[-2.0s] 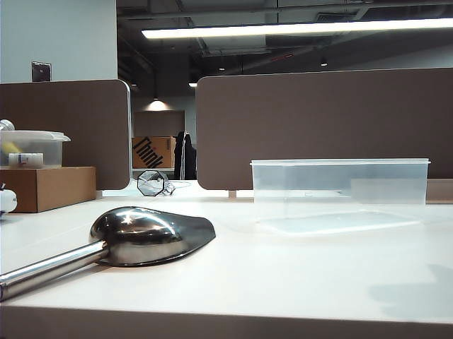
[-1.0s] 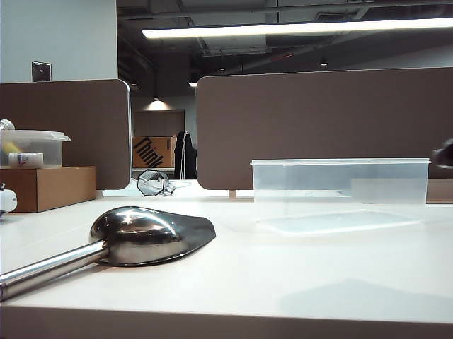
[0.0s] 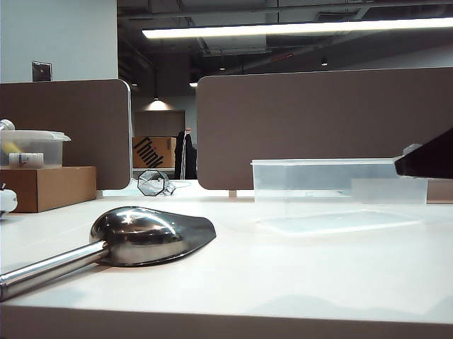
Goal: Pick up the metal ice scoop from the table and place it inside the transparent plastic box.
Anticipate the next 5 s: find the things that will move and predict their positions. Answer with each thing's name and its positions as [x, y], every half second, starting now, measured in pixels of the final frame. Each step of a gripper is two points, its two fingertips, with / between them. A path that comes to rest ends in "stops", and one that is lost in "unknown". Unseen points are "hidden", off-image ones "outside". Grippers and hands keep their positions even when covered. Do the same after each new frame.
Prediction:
metal ice scoop: [126, 246] [126, 246] [126, 246] [126, 246] [126, 246] [126, 246] [126, 246] [126, 246] [125, 246] [129, 216] [136, 180]
robot's left gripper: outside outside/[36, 182] [25, 210]/[99, 201] [50, 211]/[115, 218] [48, 238]/[108, 251] [54, 263]/[112, 279] [75, 268]/[121, 276] [80, 275]/[111, 281] [88, 280]/[100, 283] [88, 271]/[99, 274] [99, 199]/[108, 201]

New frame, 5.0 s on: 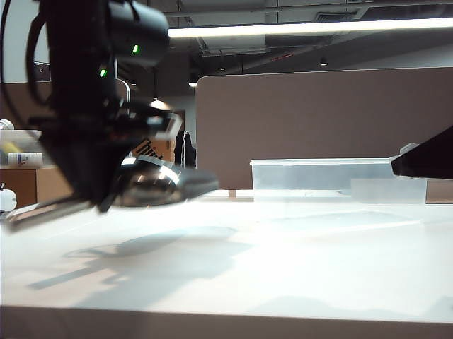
metal ice scoop: [132, 189] [193, 95] [240, 97] [289, 95] [320, 96] [332, 114] [333, 137] [336, 154] [344, 196] [343, 209] [343, 210]
robot's left gripper: [93, 208]/[102, 211] [163, 118]/[170, 118] [217, 122]/[224, 122] [264, 120]/[272, 119] [301, 119]/[309, 118] [304, 146]/[312, 146] [308, 167]/[316, 167] [309, 180]/[317, 180] [302, 183]/[320, 184] [314, 145]/[315, 145] outside
robot's right gripper: [388, 167]/[388, 167] [418, 161]/[418, 161] outside outside outside stops

